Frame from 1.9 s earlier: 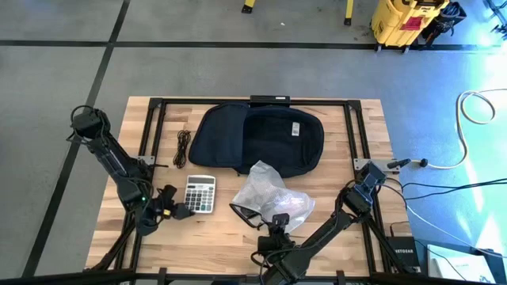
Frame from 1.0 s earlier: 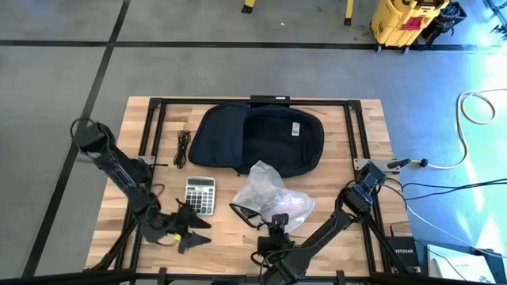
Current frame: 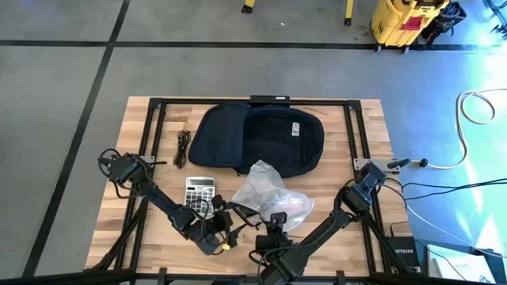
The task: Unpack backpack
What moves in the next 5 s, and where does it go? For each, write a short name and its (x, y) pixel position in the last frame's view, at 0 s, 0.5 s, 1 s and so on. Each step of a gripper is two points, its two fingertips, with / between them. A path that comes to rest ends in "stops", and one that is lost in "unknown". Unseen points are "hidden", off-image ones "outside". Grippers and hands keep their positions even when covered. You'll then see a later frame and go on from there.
black adapter with coiled cable: (262, 201) (263, 200) (264, 200) (264, 200) (265, 200) (266, 200) (267, 200) (268, 199) (268, 199) (265, 201) (252, 207)
robot's left gripper: (242, 205)/(248, 221) (247, 200)/(252, 216) (248, 200)/(254, 216) (250, 202)/(255, 218) (253, 199)/(258, 215) (256, 193)/(261, 208) (258, 189)/(264, 204) (257, 188)/(263, 203) (257, 189)/(262, 202) (256, 192)/(261, 206) (244, 197)/(249, 212)

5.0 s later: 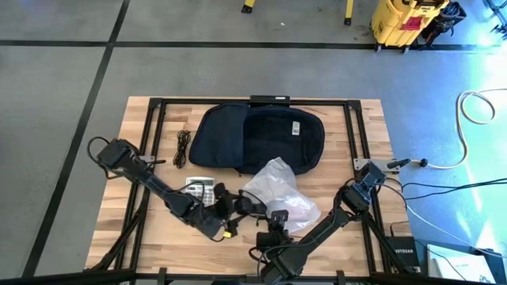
translucent mesh zipper pouch: (279, 196) (278, 196) (279, 196) (280, 196) (281, 196) (286, 196) (290, 196) (292, 195) (290, 197) (289, 198) (287, 201)
black adapter with coiled cable: (252, 207) (242, 209) (225, 204) (223, 203) (230, 202) (240, 199) (244, 191) (240, 183) (238, 181) stops
robot's left gripper: (244, 197)/(249, 212) (233, 200)/(238, 214) (217, 193)/(222, 208) (209, 191)/(214, 205) (220, 194)/(222, 209) (227, 190)/(226, 204) (232, 178)/(230, 191) (229, 174)/(229, 188) (226, 174)/(229, 188) (224, 170)/(230, 188) (234, 195)/(234, 217)
robot's right gripper: (268, 219)/(268, 219) (268, 218)/(268, 218) (269, 218)/(269, 218) (269, 217)/(269, 217) (269, 217)/(269, 217) (274, 217)/(274, 217) (276, 218)/(276, 218) (276, 219)/(276, 219) (276, 220)/(276, 220) (277, 220)/(277, 220) (277, 227)/(277, 227)

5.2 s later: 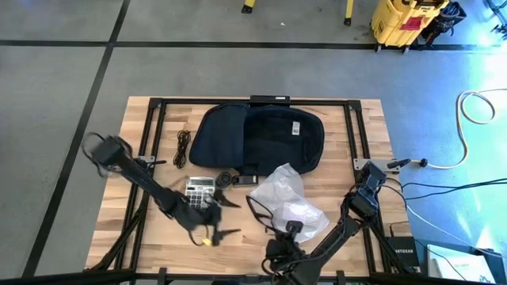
translucent mesh zipper pouch: (286, 203) (285, 204) (291, 208) (291, 210) (291, 214) (290, 220) (289, 220) stops
pink sticky note pad: (299, 215) (299, 215) (300, 218) (299, 219) (298, 221) (297, 223) (296, 224) (295, 225) stops
robot's left gripper: (242, 209)/(241, 230) (260, 214)/(259, 234) (265, 203)/(264, 220) (265, 203)/(264, 219) (265, 202)/(263, 218) (265, 201)/(263, 217) (262, 204)/(259, 219) stops
robot's right gripper: (275, 230)/(275, 230) (276, 234)/(276, 234) (278, 237)/(278, 237) (277, 237)/(277, 237) (272, 252)/(273, 250) (287, 256)/(296, 244) (300, 232)/(309, 224) (313, 208)/(321, 203) (306, 201)/(311, 198) (303, 203)/(307, 199) (304, 203)/(304, 203)

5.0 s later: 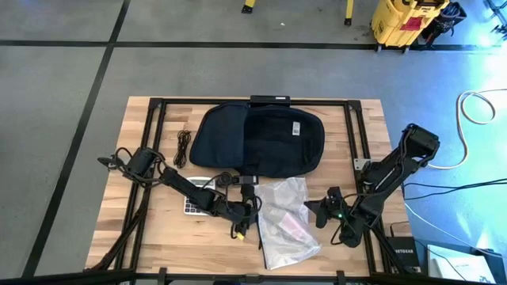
translucent mesh zipper pouch: (286, 222) (283, 221) (284, 207) (284, 195) (282, 195) (280, 194) (285, 182) (291, 171) (296, 177) (300, 181) (300, 180)
pink sticky note pad: (293, 227) (286, 229) (289, 217) (292, 208) (292, 207) (293, 206) (297, 199) (301, 192) (299, 199) (298, 205) (298, 205)
robot's left gripper: (260, 204)/(256, 219) (258, 204)/(255, 220) (254, 205)/(251, 220) (251, 205)/(248, 220) (257, 210)/(254, 226) (267, 226)/(265, 245) (265, 223)/(263, 241) (265, 222)/(263, 241) (264, 221)/(262, 239) (262, 209)/(263, 227) (267, 186)/(268, 204)
robot's right gripper: (304, 203)/(304, 203) (302, 202)/(302, 202) (298, 191)/(298, 191) (299, 179)/(299, 179) (296, 177)/(296, 177) (289, 177)/(289, 177) (292, 173)/(292, 173) (300, 164)/(300, 164) (302, 166)/(302, 166) (292, 176)/(292, 176) (303, 197)/(306, 193)

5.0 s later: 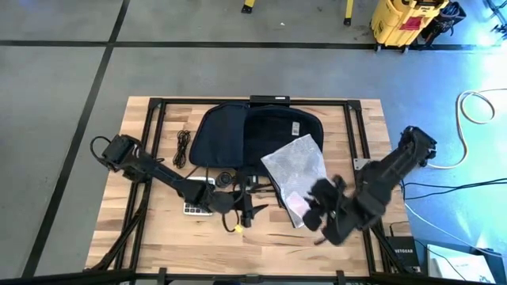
translucent mesh zipper pouch: (300, 180) (300, 180) (300, 180) (300, 180) (299, 180) (294, 180) (290, 179) (286, 177) (290, 177) (294, 177) (291, 167)
pink sticky note pad: (298, 205) (298, 205) (298, 205) (298, 205) (298, 205) (292, 206) (287, 204) (285, 201) (282, 195) (280, 193) (278, 194)
black pen: (264, 190) (264, 190) (264, 190) (264, 190) (264, 190) (263, 190) (262, 191) (262, 191) (256, 192) (256, 205) (258, 215)
black pen: (267, 185) (267, 185) (267, 185) (267, 185) (267, 185) (266, 186) (265, 186) (264, 186) (260, 187) (255, 190) (252, 191)
robot's left gripper: (267, 186)/(268, 204) (275, 177)/(272, 194) (275, 172)/(272, 189) (273, 164)/(272, 180) (272, 161)/(271, 177) (271, 161)/(270, 177) (270, 162)/(269, 178) (270, 162)/(269, 178) (270, 166)/(268, 183) (266, 170)/(264, 187) (263, 182)/(260, 199)
robot's right gripper: (303, 197)/(306, 193) (316, 217)/(325, 212) (336, 214)/(345, 207) (348, 219)/(356, 211) (333, 209)/(339, 199) (326, 207)/(332, 197) (314, 204)/(320, 194) (311, 199)/(311, 198) (317, 197)/(317, 196) (320, 187)/(320, 187) (319, 181)/(319, 181)

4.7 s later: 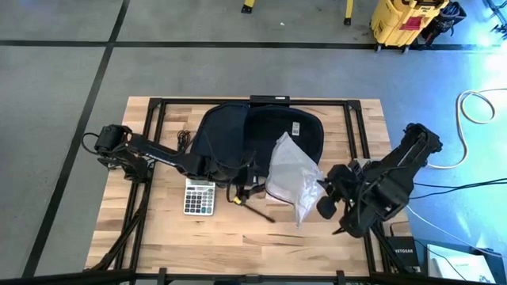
translucent mesh zipper pouch: (295, 176) (289, 162) (285, 141) (293, 131) (292, 136) (290, 138) (290, 139) (290, 139) (289, 138) (281, 138) (272, 140)
robot's left gripper: (266, 172)/(264, 189) (263, 189)/(260, 207) (244, 199)/(243, 218) (237, 202)/(237, 221) (219, 196)/(217, 215) (216, 193)/(212, 210) stops
robot's right gripper: (318, 182)/(318, 182) (318, 174)/(318, 174) (317, 155)/(317, 155) (314, 141)/(314, 141) (307, 151)/(324, 140) (301, 207)/(308, 190) (291, 219)/(296, 205) (288, 207)/(293, 191) (282, 202)/(287, 182) (276, 203)/(277, 183) (273, 202)/(273, 182)

